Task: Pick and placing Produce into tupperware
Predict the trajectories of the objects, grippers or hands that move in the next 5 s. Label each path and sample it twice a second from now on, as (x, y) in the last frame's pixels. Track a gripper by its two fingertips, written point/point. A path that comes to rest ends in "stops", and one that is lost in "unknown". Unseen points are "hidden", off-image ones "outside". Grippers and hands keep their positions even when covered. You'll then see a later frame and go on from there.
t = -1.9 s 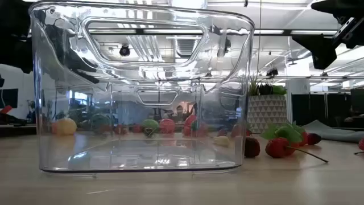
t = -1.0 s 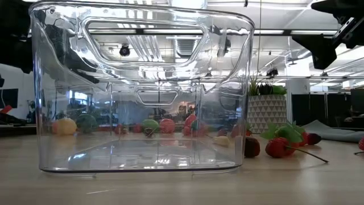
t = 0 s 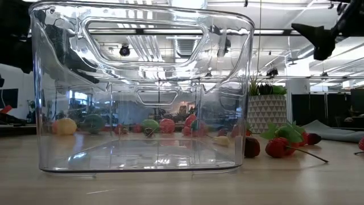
robot's right gripper: outside/(291, 25) outside/(295, 13) outside (307, 38)/(332, 50) (297, 41)/(305, 45) (299, 83)/(307, 84) (269, 110)/(287, 115) (270, 139)/(284, 137) (271, 142)/(279, 141) (273, 130)/(276, 131) (204, 35)/(207, 41)

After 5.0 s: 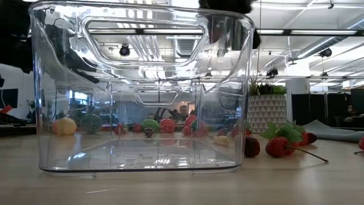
small dark red fruit: (217, 34) hidden hidden (179, 135) stops
robot's left gripper: (97, 86)/(96, 76) (97, 86)/(96, 76) (104, 40)/(101, 19) (94, 50)/(96, 41) (25, 90)/(14, 92) outside outside outside outside outside outside
robot's right gripper: (204, 35)/(207, 41) (152, 36)/(162, 52) (169, 29)/(186, 45) (181, 45)/(197, 56) (194, 53)/(207, 62) (197, 57)/(209, 65) (190, 55)/(202, 64) (191, 56)/(201, 63) (191, 56)/(201, 63) stops

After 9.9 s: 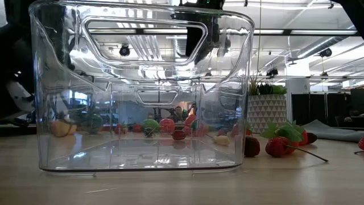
pink peach: hidden hidden hidden (30, 99) (94, 62) (143, 55) (162, 79) (180, 104) (199, 128) stops
robot's left gripper: outside outside outside outside (111, 48)/(119, 30) (140, 66)/(146, 53) (149, 70)/(161, 47) (140, 33)/(146, 10) (126, 31)/(127, 10) (123, 39)/(125, 21) (123, 41)/(125, 23)
robot's right gripper: (188, 56)/(195, 63) (186, 55)/(192, 62) (185, 55)/(193, 62) (186, 55)/(193, 62) (195, 58)/(201, 65) (221, 53)/(223, 60) (233, 44)/(235, 50) (292, 37)/(291, 49) outside outside outside

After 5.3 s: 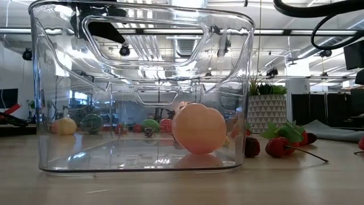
red strawberry: hidden hidden hidden (179, 49) (176, 134) stops
yellow fruit: (66, 126) (66, 126) (66, 126) (66, 126) (66, 126) (66, 126) (66, 126) (66, 126) (66, 126) (70, 111) (80, 73)
robot's left gripper: (123, 41)/(126, 24) (122, 42)/(125, 26) (86, 56)/(92, 45) (58, 76)/(67, 70) (53, 82)/(64, 75) (50, 92)/(68, 91) (53, 105)/(77, 105) (52, 114)/(75, 117) (51, 125)/(73, 131) (58, 126)/(72, 130) (95, 100)/(105, 100)
robot's right gripper: outside outside (252, 34)/(253, 44) (173, 48)/(179, 61) (148, 93)/(168, 103) (160, 36)/(179, 50) (190, 4)/(203, 16) (198, 0)/(208, 11) (199, 1)/(208, 11) (199, 1)/(208, 11) (208, 9)/(219, 15)

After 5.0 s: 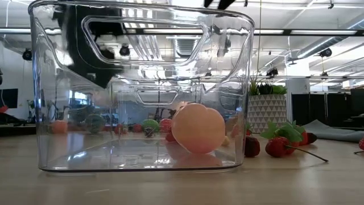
yellow fruit: (80, 73) (130, 24) (159, 58) (159, 113) (160, 124) (161, 127) stops
leafy red strawberry: (298, 137) (298, 137) (298, 137) (298, 137) (298, 137) (298, 137) (298, 137) (298, 137) (298, 137) (286, 118) (274, 100)
robot's left gripper: (95, 100)/(105, 100) (129, 39)/(129, 25) (149, 72)/(151, 58) (146, 123)/(149, 117) (148, 126)/(158, 119) (149, 55)/(157, 33) (119, 12)/outside (112, 25)/(119, 4) (112, 27)/(120, 6) stops
robot's right gripper: (208, 9)/(219, 15) (217, 12)/(233, 18) (218, 12)/(233, 18) (219, 12)/(232, 18) (219, 12)/(232, 18) (220, 10)/(232, 16) (295, 54)/(294, 63) (325, 106)/(315, 109) (310, 130)/(298, 129) (305, 147)/(291, 141) (300, 144)/(291, 140)

